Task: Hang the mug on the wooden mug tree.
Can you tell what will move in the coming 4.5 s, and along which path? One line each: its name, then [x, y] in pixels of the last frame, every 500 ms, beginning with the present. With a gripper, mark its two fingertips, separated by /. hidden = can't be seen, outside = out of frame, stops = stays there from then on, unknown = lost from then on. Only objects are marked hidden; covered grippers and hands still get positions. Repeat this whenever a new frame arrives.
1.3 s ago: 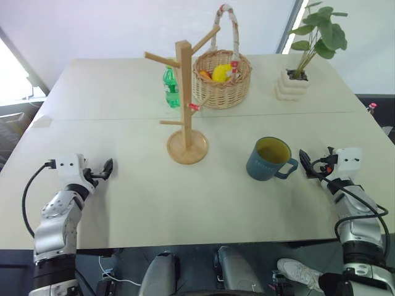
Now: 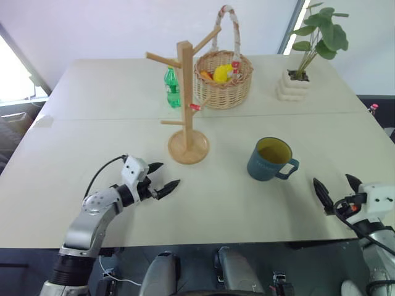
blue mug with yellow interior: [271, 159] [271, 159] [271, 159] [265, 167] [234, 167] [204, 149] [190, 132] [185, 128] [186, 129] [190, 129]
left gripper: [164, 163]/[180, 179] [180, 166]/[194, 187] [192, 167]/[206, 191] [193, 168]/[207, 193] [177, 163]/[192, 186] [156, 151]/[173, 171] [145, 139]/[165, 158] [144, 130]/[164, 150] [145, 127]/[164, 147] [128, 130]/[150, 145]
right gripper: [314, 178]/[346, 174] [297, 178]/[327, 173] [282, 171]/[311, 167] [279, 169]/[291, 166] [247, 152]/[250, 148] [216, 129]/[217, 123] [203, 114]/[205, 108] [197, 110]/[200, 104] [196, 114]/[202, 104] [223, 126]/[236, 112]

